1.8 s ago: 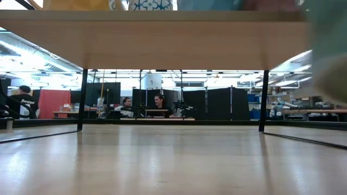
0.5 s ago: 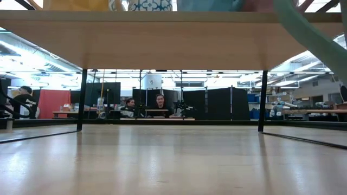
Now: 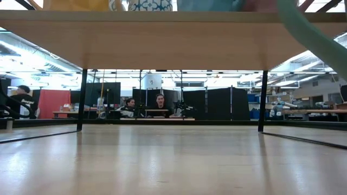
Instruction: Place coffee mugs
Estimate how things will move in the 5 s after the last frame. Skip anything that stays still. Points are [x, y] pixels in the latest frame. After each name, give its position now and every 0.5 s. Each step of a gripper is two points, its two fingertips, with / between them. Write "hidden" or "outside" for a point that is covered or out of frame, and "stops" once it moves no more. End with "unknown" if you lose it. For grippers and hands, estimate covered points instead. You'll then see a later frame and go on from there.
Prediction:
green mug: [337, 26] [339, 41] [340, 68] stops

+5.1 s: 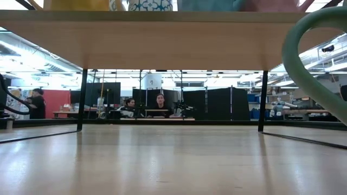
green mug: [340, 68] [340, 68] [340, 68] [340, 68] [340, 68] [340, 68] [340, 68] [340, 68] [341, 54] [343, 31] [344, 8]

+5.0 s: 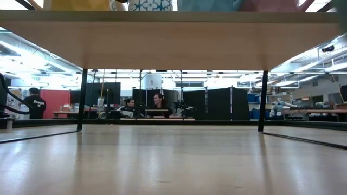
green mug: [344, 8] [319, 51] [308, 55] [303, 54] [298, 61] [294, 72] [293, 74] [293, 64] hidden hidden hidden
left gripper: outside [121, 7]/[282, 0] [115, 19]/[275, 11] [113, 24]/[272, 15] [112, 25]/[267, 16] [112, 27]/[260, 18] [111, 27]/[257, 18] [106, 25]/[256, 15] outside outside outside

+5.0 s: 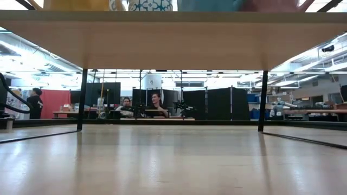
green mug: hidden hidden hidden hidden hidden hidden hidden [136, 1] [135, 1] [136, 1] [146, 2]

